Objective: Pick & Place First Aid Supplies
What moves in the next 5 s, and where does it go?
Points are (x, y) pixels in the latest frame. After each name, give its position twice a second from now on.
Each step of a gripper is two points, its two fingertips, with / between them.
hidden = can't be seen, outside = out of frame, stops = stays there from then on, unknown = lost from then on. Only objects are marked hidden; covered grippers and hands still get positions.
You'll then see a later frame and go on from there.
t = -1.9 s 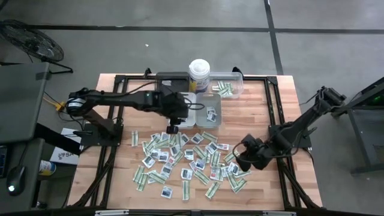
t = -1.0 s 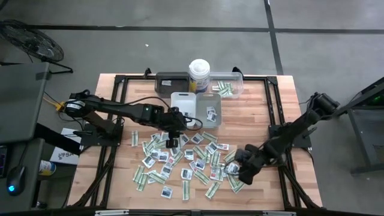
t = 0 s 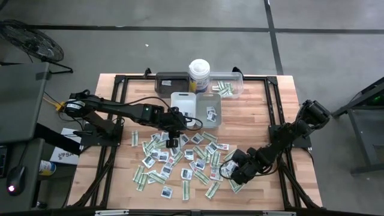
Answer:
white square wipe packet: (231, 167) (231, 167) (232, 167) hidden hidden hidden hidden (208, 112) hidden hidden hidden
robot's left gripper: (183, 129)/(183, 133) (181, 129)/(180, 133) (179, 130)/(179, 134) (179, 130)/(179, 134) (179, 130)/(179, 134) (180, 125)/(179, 130) (171, 113)/(171, 118) (161, 113)/(161, 117) (159, 112)/(159, 117) stops
robot's right gripper: (235, 169)/(239, 164) (235, 164)/(240, 159) (236, 165)/(237, 163) (237, 164)/(237, 164) (237, 154)/(237, 154) (227, 139)/(227, 139) (219, 117)/(219, 117) (213, 110)/(213, 110) (210, 112)/(210, 112) (211, 114)/(211, 113) (211, 116)/(213, 112)

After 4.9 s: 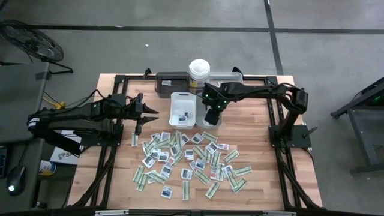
robot's right gripper: (210, 115)/(212, 112) (222, 123)/(224, 120) (227, 139)/(231, 137) (224, 149)/(228, 148) (225, 148)/(231, 147) (222, 147)/(229, 147) (225, 149)/(230, 149) (227, 150)/(231, 149) (230, 149)/(230, 149) (229, 146)/(229, 146) (226, 144)/(226, 144)

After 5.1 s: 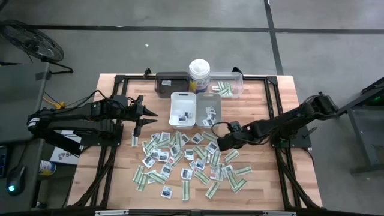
robot's right gripper: (226, 143)/(226, 143) (223, 143)/(223, 143) (226, 151)/(228, 144) (228, 152)/(228, 145) (228, 151)/(228, 147) (228, 149)/(228, 148) (227, 150)/(228, 148) (223, 155)/(225, 148) (224, 151)/(226, 144) stops

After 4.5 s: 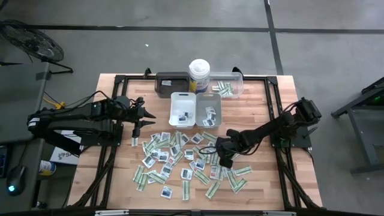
robot's left gripper: (156, 118)/(155, 122) (156, 118)/(155, 122) (156, 118)/(155, 122) (160, 118)/(159, 122) (173, 113)/(173, 117) (184, 104)/(185, 111) (194, 99)/(196, 107) (200, 100)/(202, 108) (199, 103)/(200, 107) (199, 106)/(199, 106) (198, 102)/(198, 102)
robot's right gripper: (226, 151)/(227, 147) (227, 150)/(227, 150) (231, 147)/(231, 147) (225, 142)/(225, 142) (212, 127)/(212, 127) (199, 110)/(199, 110) (197, 108)/(197, 108) (197, 110)/(197, 110) (197, 111)/(197, 111) (197, 112)/(197, 112) (201, 120)/(204, 114)

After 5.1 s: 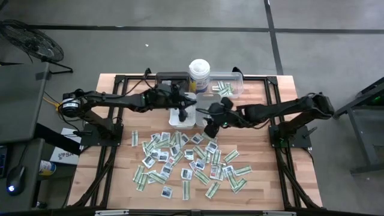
robot's left gripper: (196, 100)/(196, 100) (181, 84)/(181, 84) (175, 78)/(175, 78) (174, 76)/(176, 76) (173, 76)/(176, 77) (171, 84)/(172, 88) (172, 101)/(172, 106) (172, 106)/(171, 112) (173, 112)/(171, 117) stops
robot's right gripper: (204, 118)/(208, 112) (212, 114)/(217, 108) (213, 111)/(219, 106) (214, 110)/(219, 105) (214, 115)/(219, 110) (221, 137)/(223, 130) (218, 143)/(222, 140) (216, 139)/(221, 140) (213, 140)/(218, 141) (208, 141)/(213, 141) (213, 141)/(213, 141)

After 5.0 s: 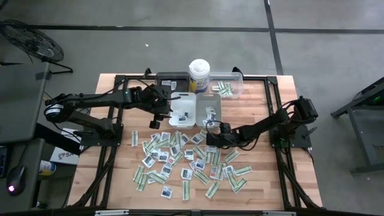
green and white wrapped bandage: (207, 136) (207, 139) (206, 140) (216, 127) (223, 112) (230, 96) (228, 85) (224, 82) (222, 81) (222, 82) (223, 85)
robot's right gripper: (213, 141)/(213, 141) (213, 143)/(213, 143) (212, 144)/(212, 144) (223, 133)/(223, 133) (235, 112)/(235, 112) (241, 98)/(241, 98) (234, 89)/(234, 89) (225, 88)/(225, 88) (224, 88)/(224, 88) (224, 87)/(226, 89) (223, 92)/(225, 93)

